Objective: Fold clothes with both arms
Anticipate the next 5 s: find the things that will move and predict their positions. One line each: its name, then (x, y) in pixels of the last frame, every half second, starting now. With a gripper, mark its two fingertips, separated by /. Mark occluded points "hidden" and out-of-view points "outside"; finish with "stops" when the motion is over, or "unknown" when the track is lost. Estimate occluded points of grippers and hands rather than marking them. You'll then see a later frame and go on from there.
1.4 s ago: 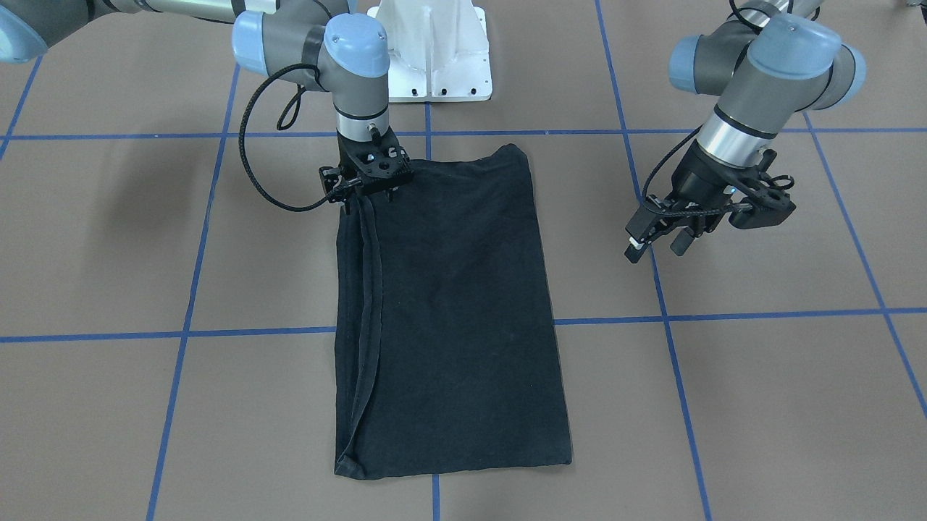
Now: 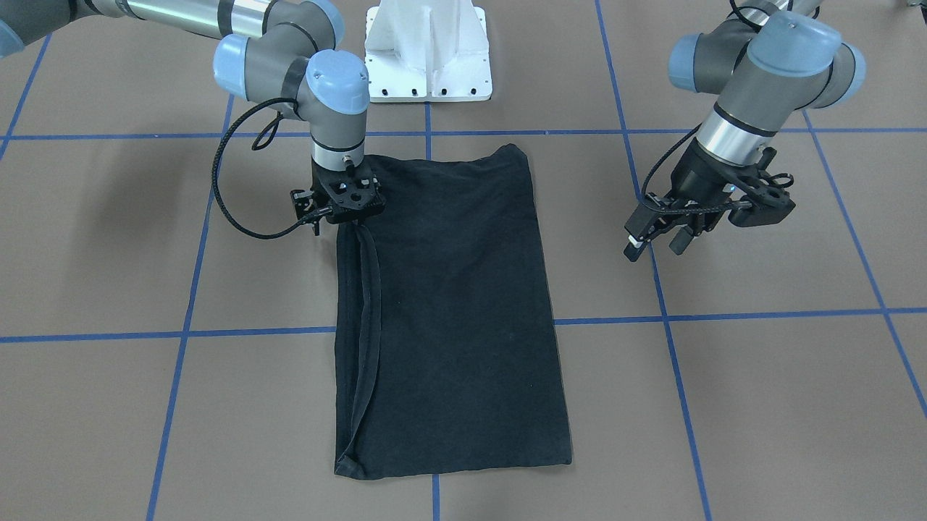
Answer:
robot's right gripper: (356, 223)/(318, 232) (325, 231)/(286, 240) (330, 225)/(290, 237) (362, 216)/(323, 229) (368, 222)/(331, 235) (358, 233)/(321, 245) (349, 241)/(311, 253) (357, 238)/(318, 250) (372, 225)/(336, 238) (367, 227)/(334, 239) (357, 237)/(324, 248)

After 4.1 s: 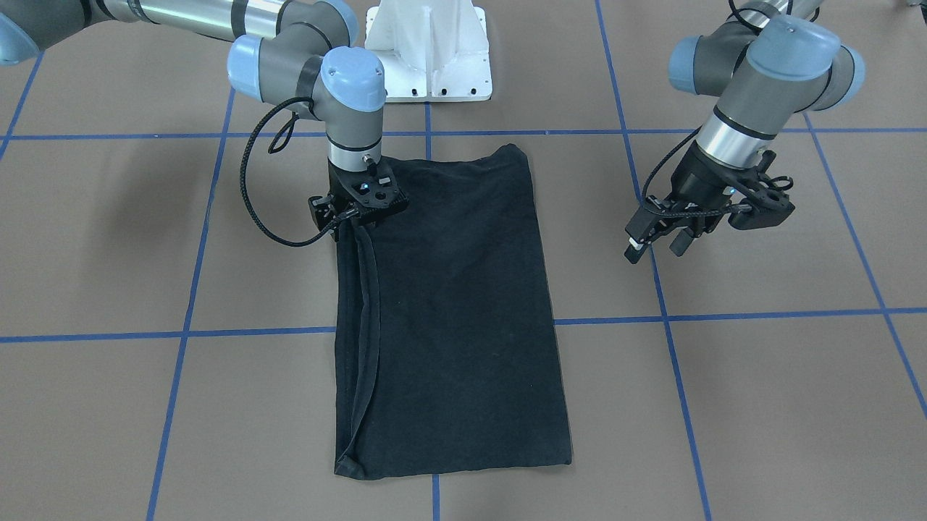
robot's right gripper: (372, 225)/(336, 238) (366, 228)/(334, 240) (355, 238)/(323, 249) (343, 245)/(309, 257) (327, 243)/(292, 255) (319, 225)/(282, 238) (353, 240)/(312, 254) (379, 283)/(338, 296) (386, 306)/(346, 319) (374, 309)/(334, 322) (351, 317)/(311, 329)

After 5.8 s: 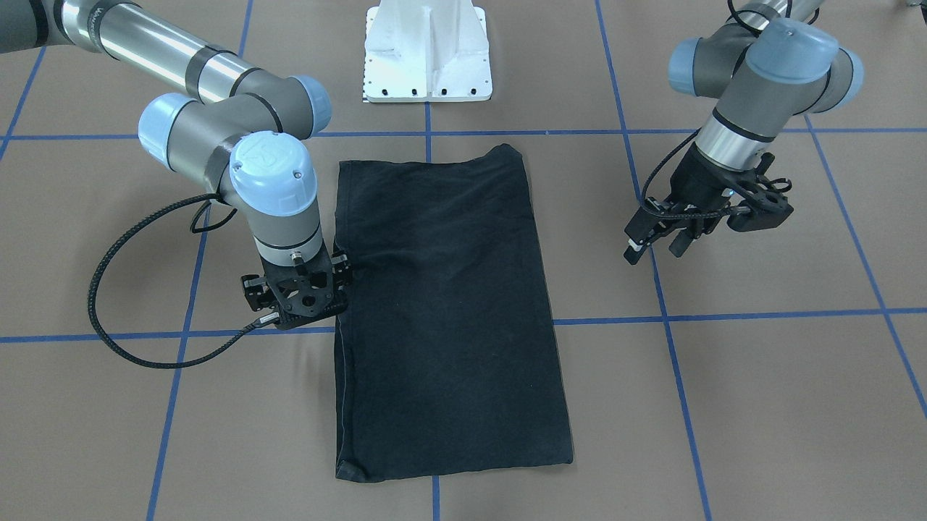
robot's left gripper: (671, 255)/(630, 261) (667, 247)/(624, 251) (662, 236)/(617, 235) (658, 227)/(612, 222) (655, 220)/(609, 213) (654, 214)/(607, 206) (654, 206)/(607, 197) (654, 204)/(607, 196) stops
robot's right gripper: (328, 298)/(282, 312) (349, 280)/(294, 296) (358, 268)/(305, 282) (350, 257)/(299, 269) (341, 251)/(290, 261) (342, 252)/(290, 262) (351, 254)/(299, 265) (355, 267)/(303, 280) (347, 273)/(295, 286) (342, 276)/(290, 288) (345, 256)/(292, 269)

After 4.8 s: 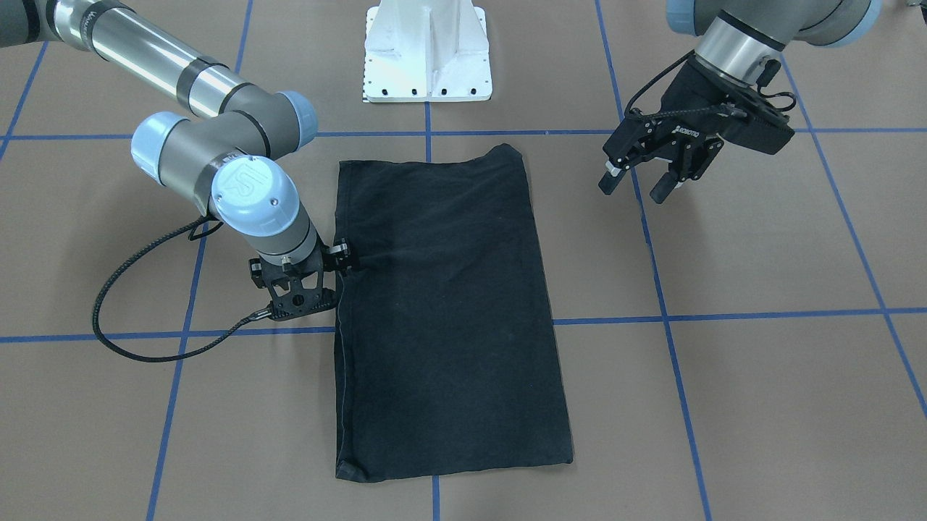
robot's left gripper: (652, 202)/(605, 193) (643, 190)/(597, 180) (600, 165)/(561, 157) (566, 164)/(530, 160) (545, 173)/(511, 172) (530, 161)/(496, 161) (524, 157)/(490, 159) (520, 159)/(490, 160) (504, 161)/(493, 162) (504, 151)/(503, 151) (508, 137)/(507, 137)
robot's right gripper: (342, 272)/(289, 285) (360, 229)/(305, 241) (385, 190)/(329, 197) (406, 181)/(353, 186) (402, 177)/(350, 182) (401, 176)/(349, 181) (401, 175)/(349, 180) (397, 174)/(346, 180) (396, 175)/(345, 180) (391, 177)/(340, 181) (408, 169)/(360, 169)

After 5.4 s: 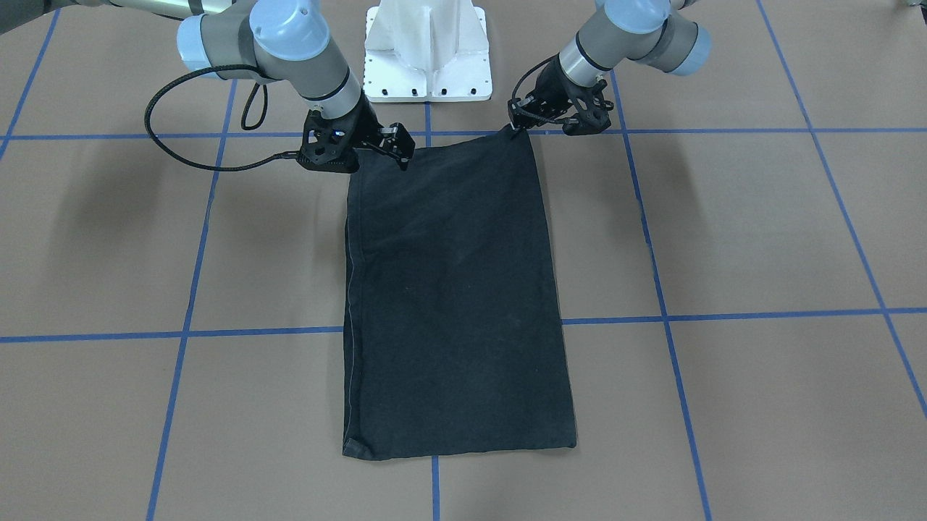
robot's right gripper: (404, 166)/(358, 163) (392, 166)/(348, 164) (391, 159)/(349, 156) (394, 154)/(352, 151) (391, 157)/(350, 154) (390, 160)/(350, 156) (388, 162)/(353, 158) (385, 163)/(357, 160) (380, 163)/(365, 162) (374, 163)/(374, 163) (377, 148)/(376, 148)

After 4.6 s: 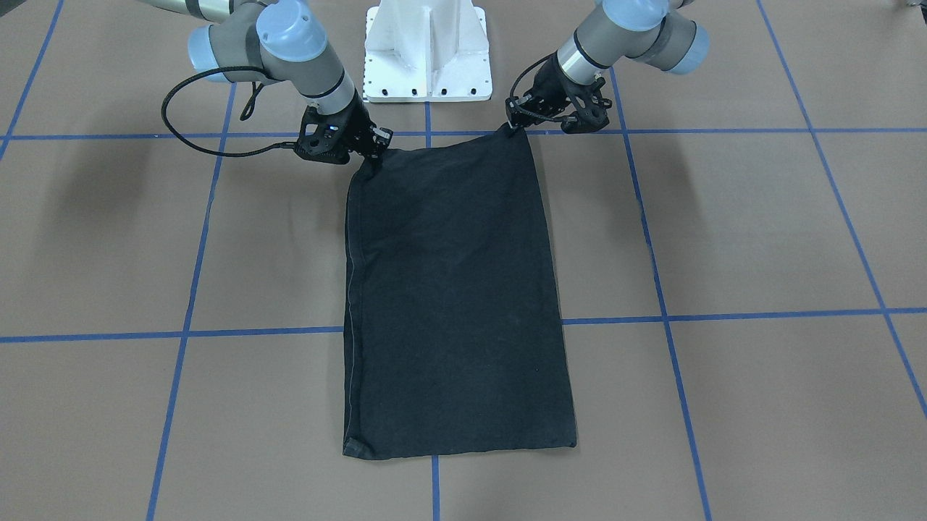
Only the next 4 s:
black garment: (455, 301) (455, 288) (447, 253) (444, 240) (443, 237) (443, 260) (443, 282) (445, 293) (444, 297)
robot's left gripper: (506, 136)/(505, 136) (502, 124)/(502, 124) (497, 101)/(496, 101) (496, 76)/(495, 76) (496, 89)/(495, 89) (496, 145)/(495, 145) (512, 222)/(511, 222) (540, 264)/(539, 265) (535, 286)/(534, 286)
robot's right gripper: (376, 162)/(375, 162) (376, 139)/(375, 139) (370, 104)/(369, 104) (365, 87)/(365, 87) (363, 113)/(362, 113) (364, 162)/(363, 162) (357, 224)/(356, 224) (353, 280)/(353, 279) (346, 309)/(345, 308)

